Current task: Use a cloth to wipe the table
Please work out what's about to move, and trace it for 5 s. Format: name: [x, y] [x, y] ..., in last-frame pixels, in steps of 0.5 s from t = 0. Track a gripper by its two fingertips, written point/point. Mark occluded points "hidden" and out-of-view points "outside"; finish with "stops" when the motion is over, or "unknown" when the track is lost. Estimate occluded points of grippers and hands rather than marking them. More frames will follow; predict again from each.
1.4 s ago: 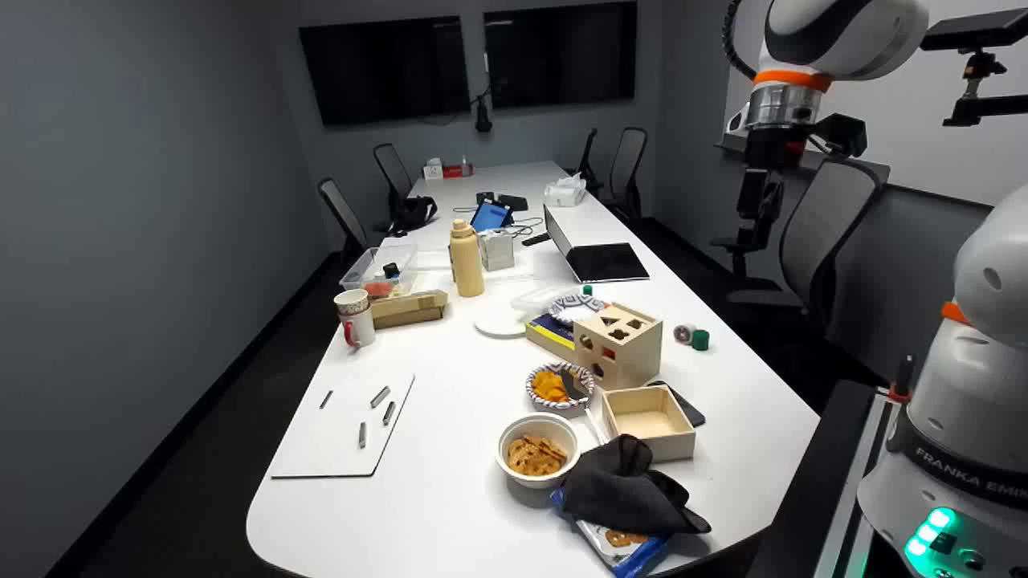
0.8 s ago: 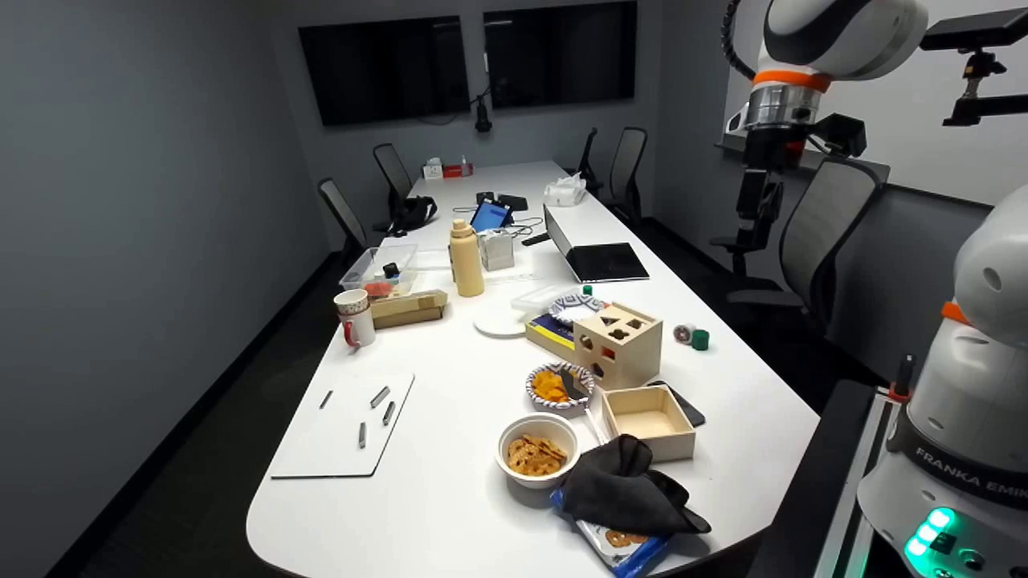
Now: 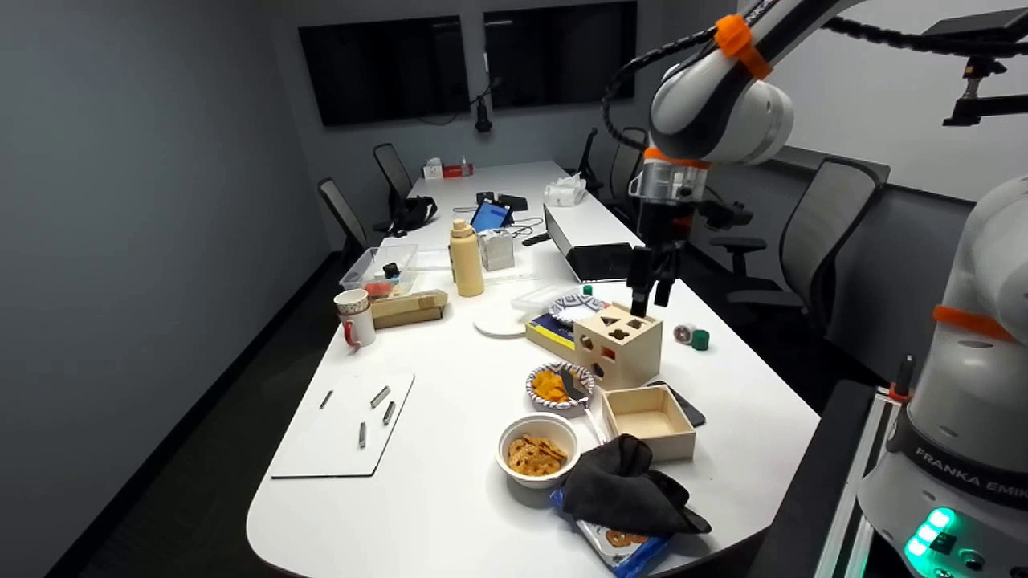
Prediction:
black cloth: [628, 488] [628, 488] [628, 488] [628, 488] [628, 490] [633, 491] [631, 478] [628, 441] [631, 382] [642, 346] [671, 321]
gripper: [659, 307]/[639, 317] [638, 398]/[615, 418] [641, 449]/[614, 477] [643, 465]/[615, 497] [639, 476]/[614, 507] [628, 490]/[619, 503] [618, 483]/[615, 487] [615, 438]/[613, 441] [621, 377]/[618, 380] [635, 343]/[632, 346] [669, 319]/[665, 321]

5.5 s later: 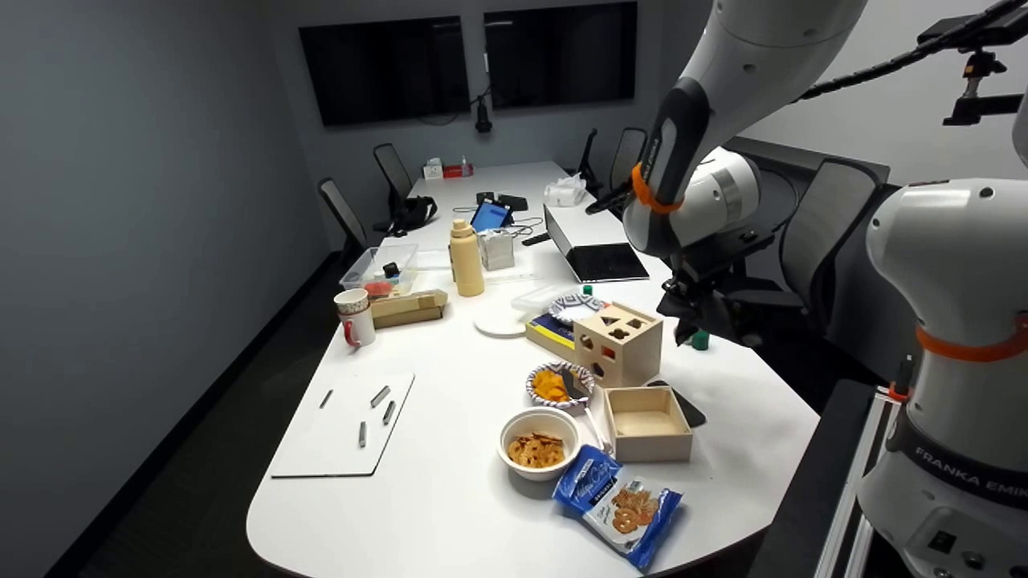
black cloth: [707, 316] [717, 337] [710, 358] [701, 379] [710, 383] [708, 383] [697, 380] [706, 390] [713, 386] [710, 382] [695, 387]
gripper: [704, 313]/[701, 315] [715, 333]/[711, 335] [707, 358]/[703, 359] [695, 372]/[691, 373] [715, 388]/[711, 388] [703, 378]/[699, 378] [691, 377]/[687, 377] [701, 386]/[697, 386] [713, 386]/[709, 386] [705, 375]/[701, 375] [687, 382]/[684, 382]

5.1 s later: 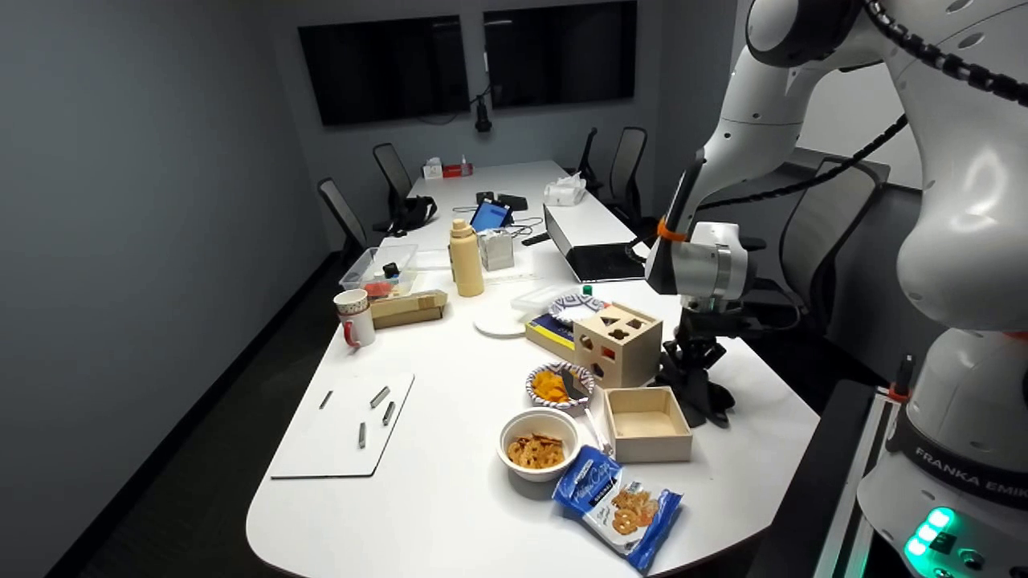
black cloth: [694, 389] [731, 393] [743, 387] [714, 379] [715, 393] [731, 397] [748, 395] [728, 388] [708, 387] [718, 391] [705, 376]
gripper: [689, 384]/[686, 384] [729, 397]/[725, 397] [740, 381]/[736, 382] [707, 369]/[703, 369] [704, 383]/[700, 383] [738, 398]/[733, 398] [743, 388]/[738, 389] [722, 381]/[718, 381] [702, 382]/[699, 382] [716, 386]/[712, 387] [702, 366]/[698, 367]

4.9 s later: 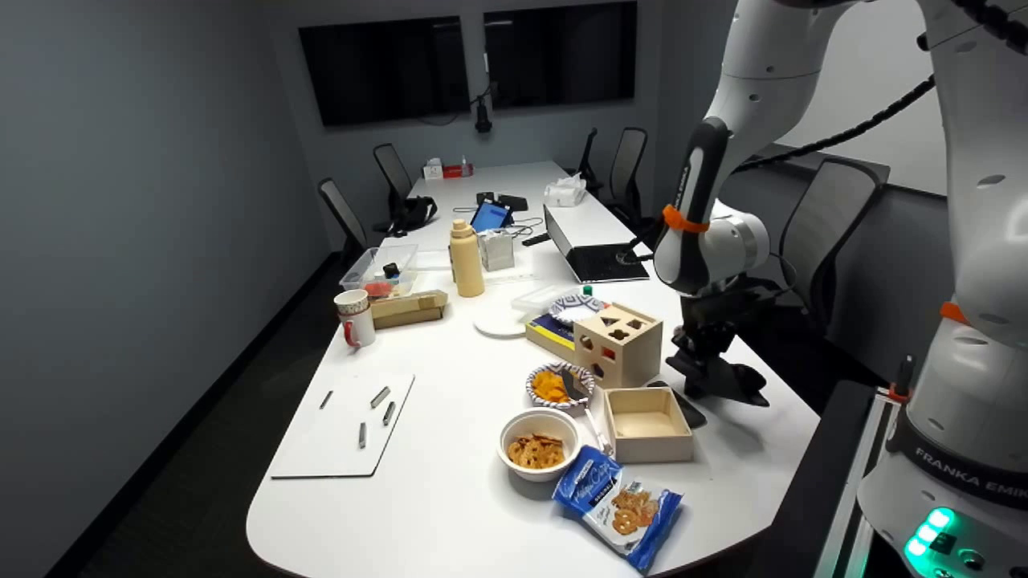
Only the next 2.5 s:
black cloth: [716, 377] [675, 374] [640, 394] [623, 429] [614, 457] [606, 475]
gripper: [710, 372]/[706, 374] [672, 360]/[668, 362] [628, 393]/[626, 395] [614, 431]/[614, 434] [612, 464]/[613, 466] [602, 474]/[603, 477]

